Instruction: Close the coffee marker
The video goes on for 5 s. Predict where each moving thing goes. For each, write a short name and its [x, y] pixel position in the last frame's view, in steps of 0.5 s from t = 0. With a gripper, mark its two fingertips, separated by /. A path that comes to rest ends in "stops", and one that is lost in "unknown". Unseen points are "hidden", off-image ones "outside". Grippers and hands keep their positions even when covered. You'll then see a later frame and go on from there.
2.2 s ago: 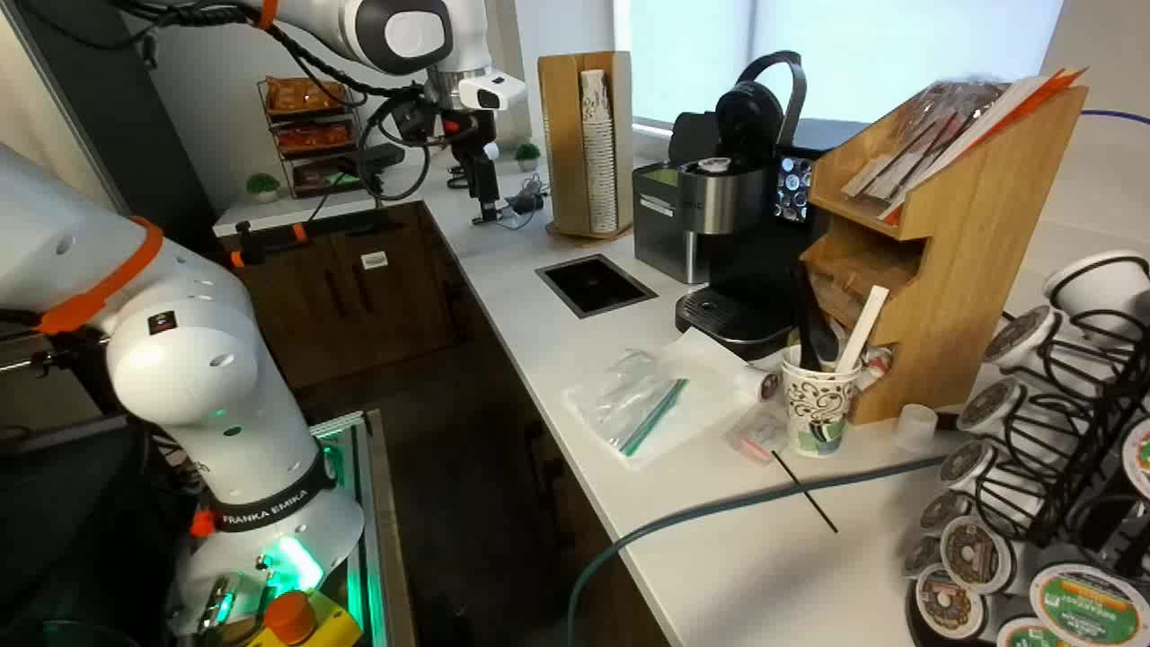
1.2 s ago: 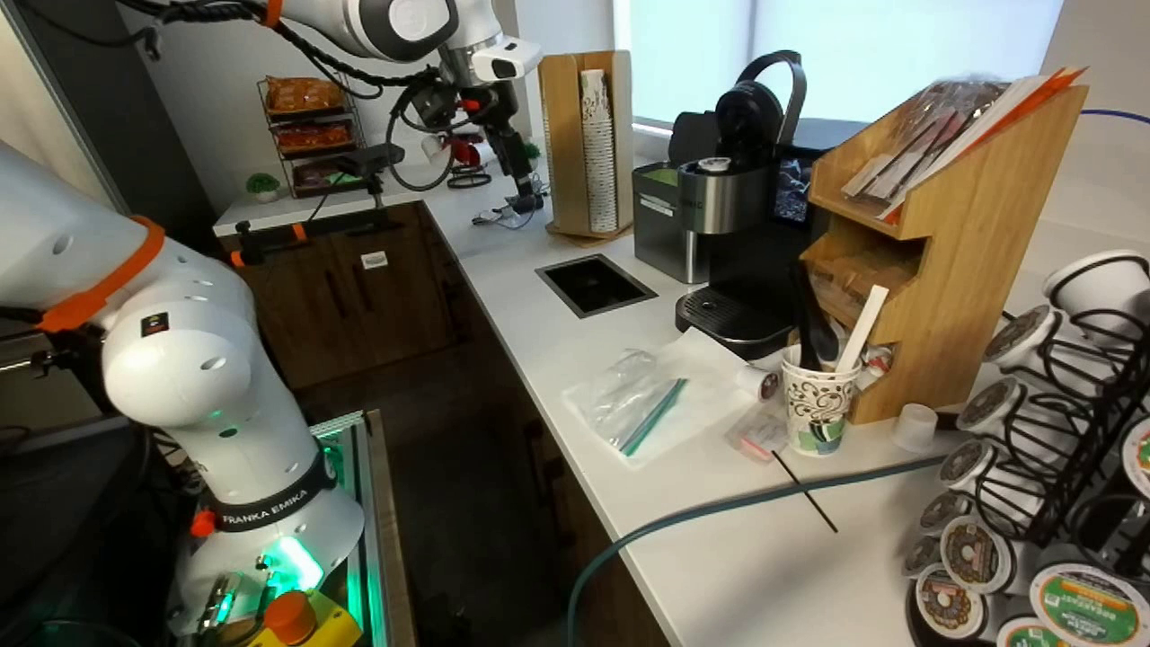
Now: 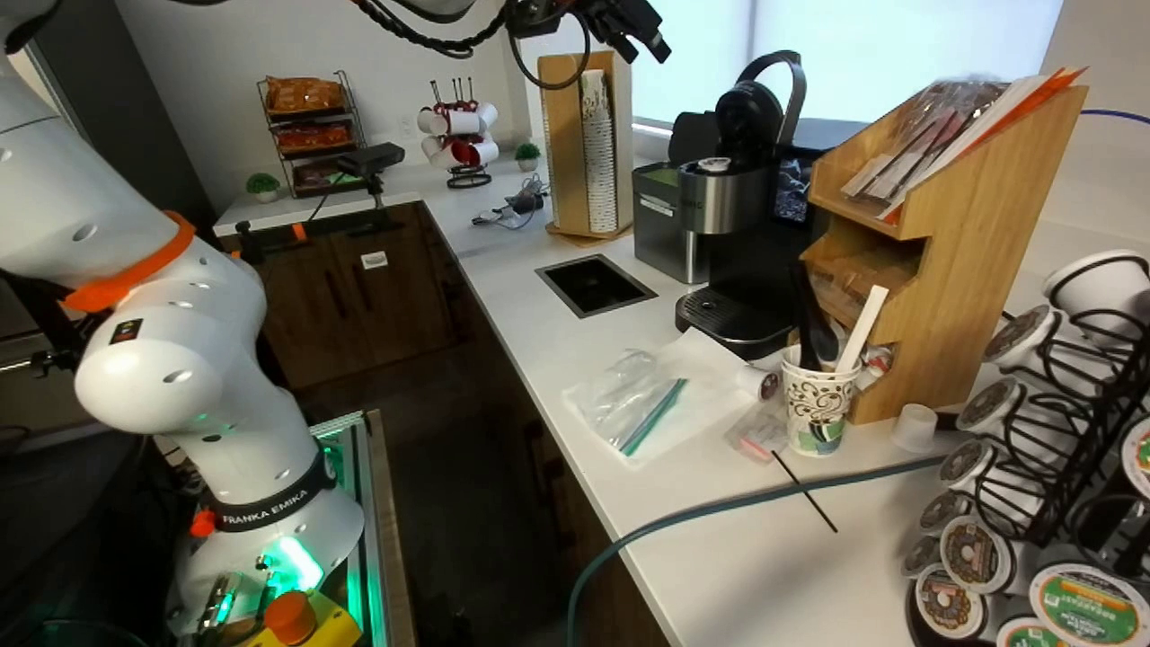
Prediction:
gripper: [667, 58]/[636, 60] [679, 50]/[647, 53] [769, 35]/[721, 53] outside/[769, 18] outside/[771, 14] outside/[780, 17] [840, 15]/[792, 27] [840, 28]/[794, 38] [834, 35]/[789, 45] [801, 35]/[759, 43] [721, 66]/[688, 66]

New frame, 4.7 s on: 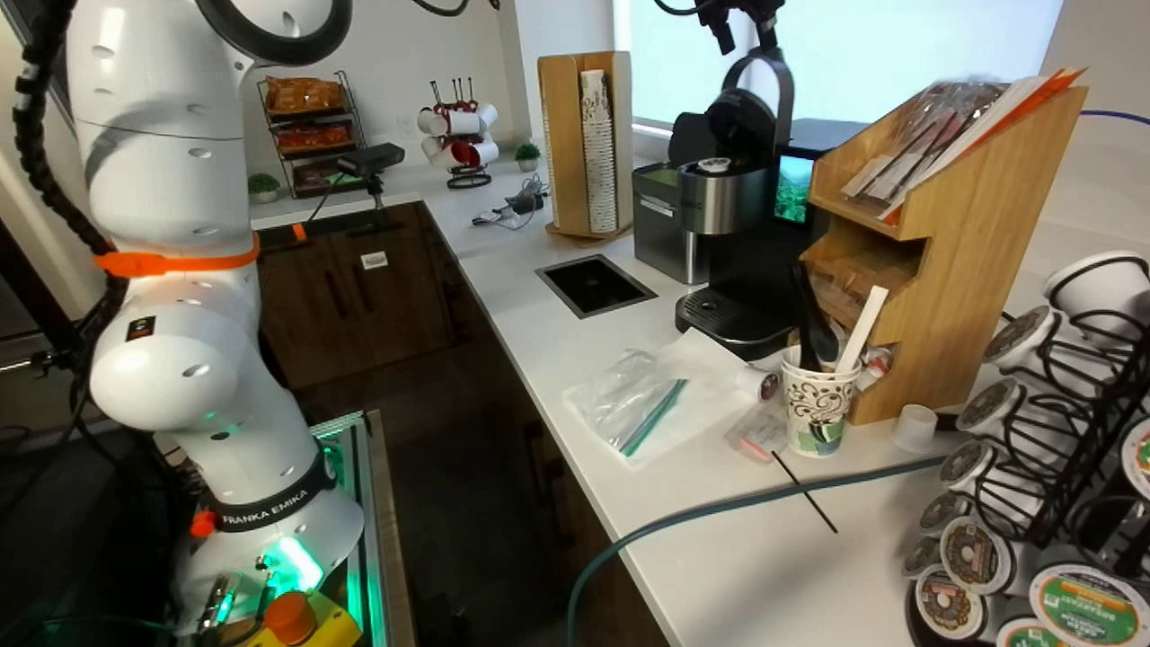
gripper: [774, 47]/[735, 52] [733, 45]/[697, 46] [795, 32]/[745, 45] [824, 14]/[770, 34] [826, 32]/[778, 42] [813, 51]/[773, 51] [812, 63]/[774, 57] [792, 64]/[756, 57] [738, 91]/[708, 76] [731, 99]/[704, 81] [730, 99]/[703, 82]

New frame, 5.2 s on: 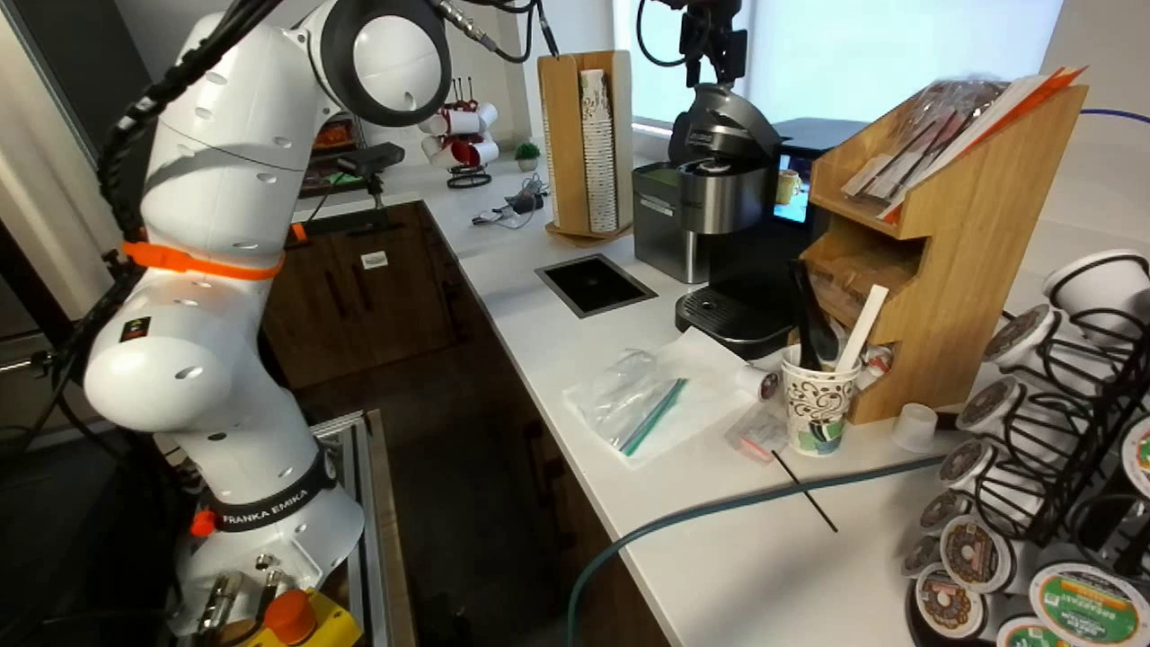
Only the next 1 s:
coffee maker lid with silver handle: [733, 124] [728, 149] [728, 151]
gripper: [723, 107]/[696, 91] [694, 154]/[671, 136] [729, 109]/[696, 94]

